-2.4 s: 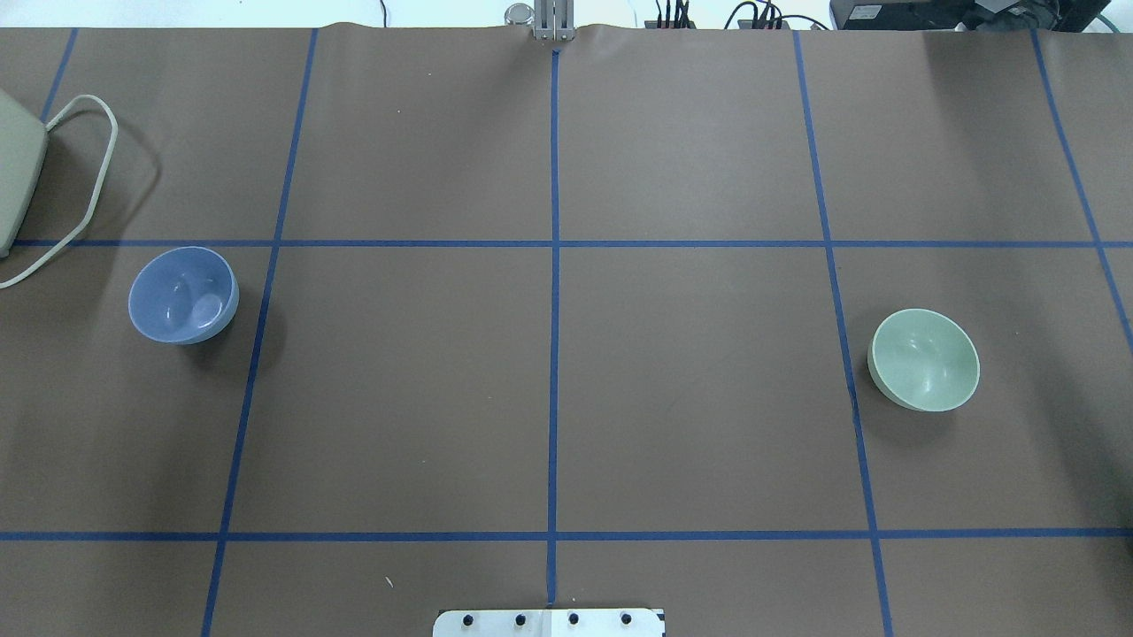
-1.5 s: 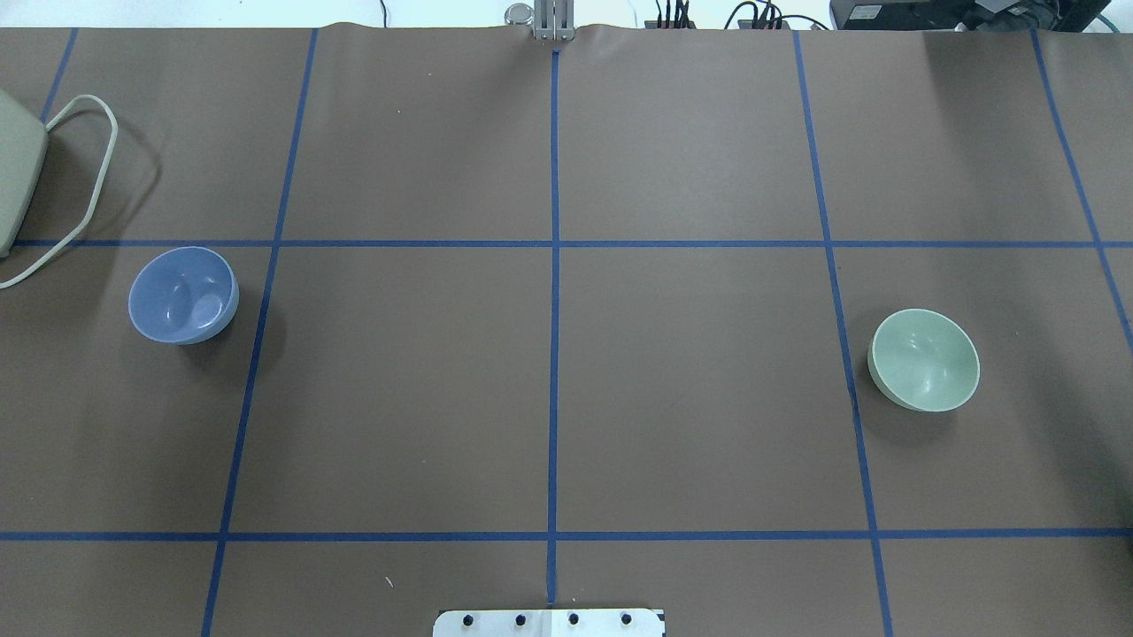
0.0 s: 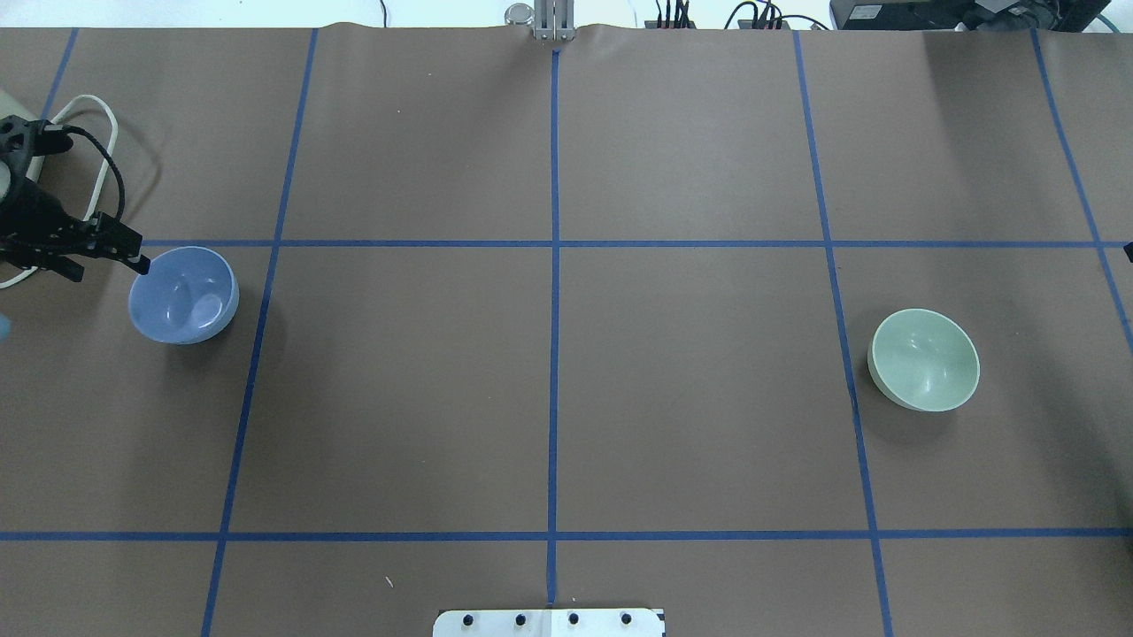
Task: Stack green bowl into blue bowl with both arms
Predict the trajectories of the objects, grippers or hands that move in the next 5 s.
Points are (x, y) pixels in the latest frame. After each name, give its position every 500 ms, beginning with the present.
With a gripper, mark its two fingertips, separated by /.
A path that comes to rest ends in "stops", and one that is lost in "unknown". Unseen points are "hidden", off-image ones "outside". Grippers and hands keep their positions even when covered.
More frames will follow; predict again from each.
blue bowl: (182, 296) (182, 296) (182, 296) (190, 290) (205, 280) (219, 269) (264, 265) (383, 275) (487, 305) (530, 328) (546, 349)
robot's left gripper: (77, 273)/(140, 267) (106, 287)/(162, 282) (116, 294)/(163, 290) (130, 294)/(162, 290) (149, 290)/(152, 290) (155, 284)/(158, 284) (194, 262)/(196, 262) (316, 273)/(319, 271) (436, 327)/(438, 326) (479, 346)/(482, 345) (494, 370)/(497, 369)
robot's right gripper: outside (1131, 255)/outside (1131, 256)/outside (1128, 256)/outside (1125, 257)/outside (1124, 257)/outside (1124, 256)/outside (1122, 256)/outside (1118, 259)/outside stops

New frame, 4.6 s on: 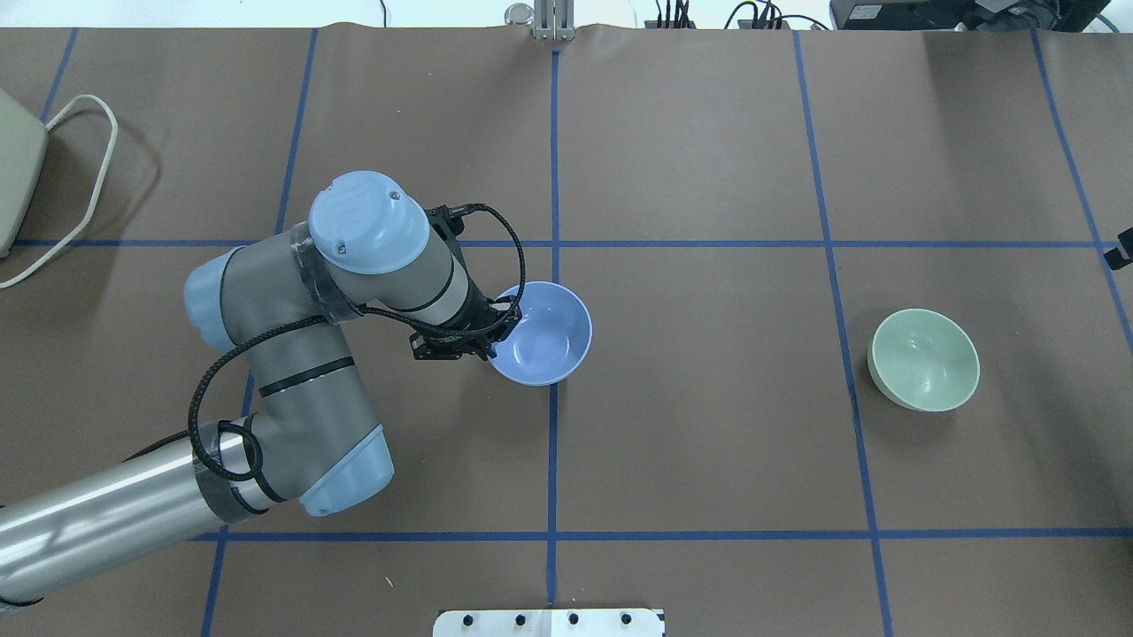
blue bowl: (538, 333) (549, 354) (552, 365) stops
robot's left gripper: (483, 351)/(486, 349) (497, 375)/(499, 374) (495, 379)/(506, 376) (473, 375)/(528, 356) (410, 320)/(477, 296) (304, 284)/(372, 269) (223, 277)/(291, 271) (179, 277)/(247, 276) stops
robot's right gripper: (1114, 262)/outside (1111, 263)/outside (1109, 265)/outside (1091, 248)/outside (1059, 255)/(1120, 236) (1032, 301)/(1081, 282) (968, 330)/(1010, 312) (951, 344)/(988, 326) (945, 353)/(981, 335) (943, 354)/(966, 342) (949, 347)/(951, 346)

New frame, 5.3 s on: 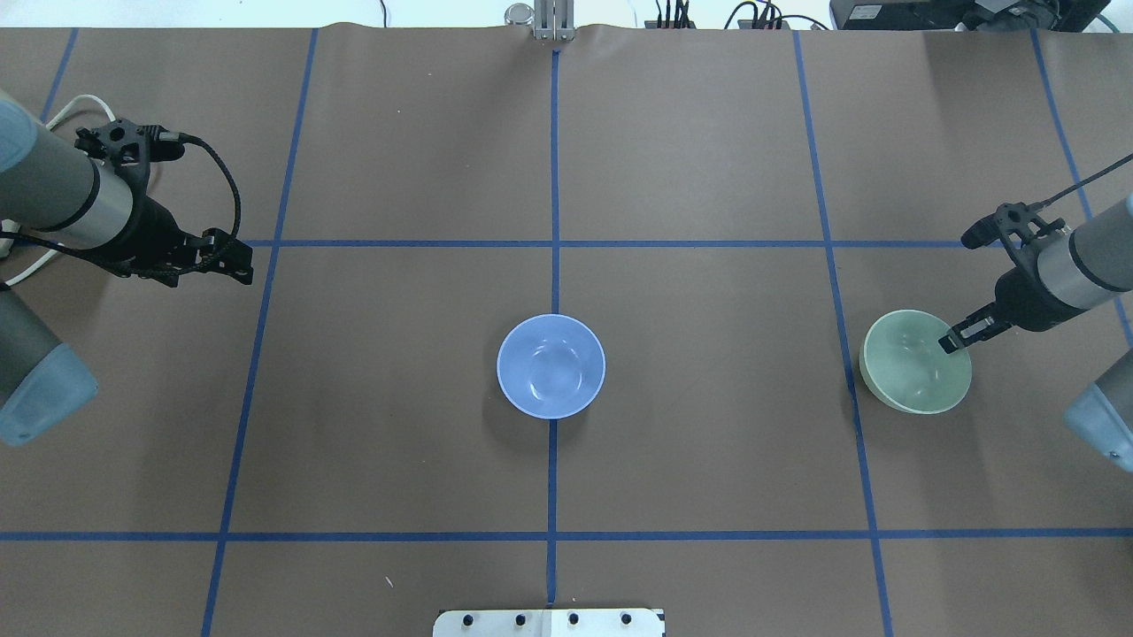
green bowl: (915, 361) (863, 339) (796, 309) (728, 280) (625, 304) (557, 326) (535, 332) (538, 335) (542, 336) (546, 343) (549, 355)
robot's right gripper: (945, 345)/(947, 344) (919, 322)/(921, 322) (866, 291)/(868, 291) (770, 281)/(773, 281) (679, 304)/(682, 304) (598, 328)/(601, 328) (583, 329)/(586, 328) (588, 332)/(592, 331) stops

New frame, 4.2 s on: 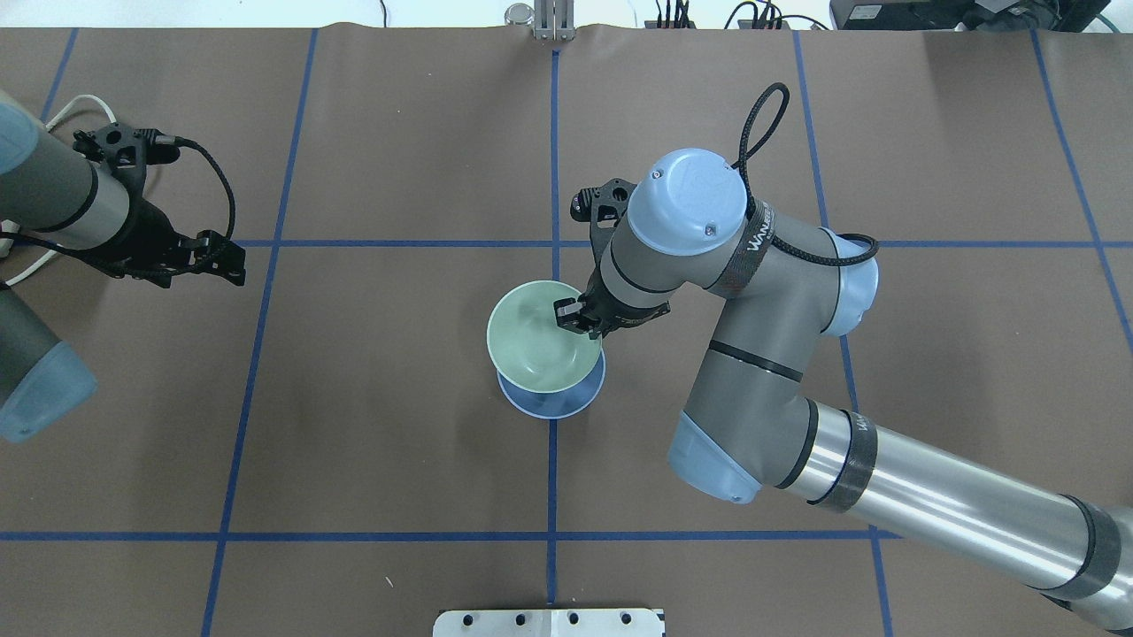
green bowl: (544, 336) (547, 348) (551, 359) stops
robot's left gripper: (169, 279)/(237, 277) (169, 278)/(238, 277) (169, 278)/(238, 277) (169, 278)/(238, 277) (154, 266)/(223, 265) (36, 238)/(106, 245) outside outside outside outside outside
robot's right gripper: (594, 332)/(597, 332) (592, 334)/(595, 334) (582, 336)/(602, 333) (563, 335)/(625, 327) (585, 306)/(655, 298) (649, 266)/(720, 261) (814, 225)/(886, 225) (1038, 244)/(1113, 242) outside outside outside

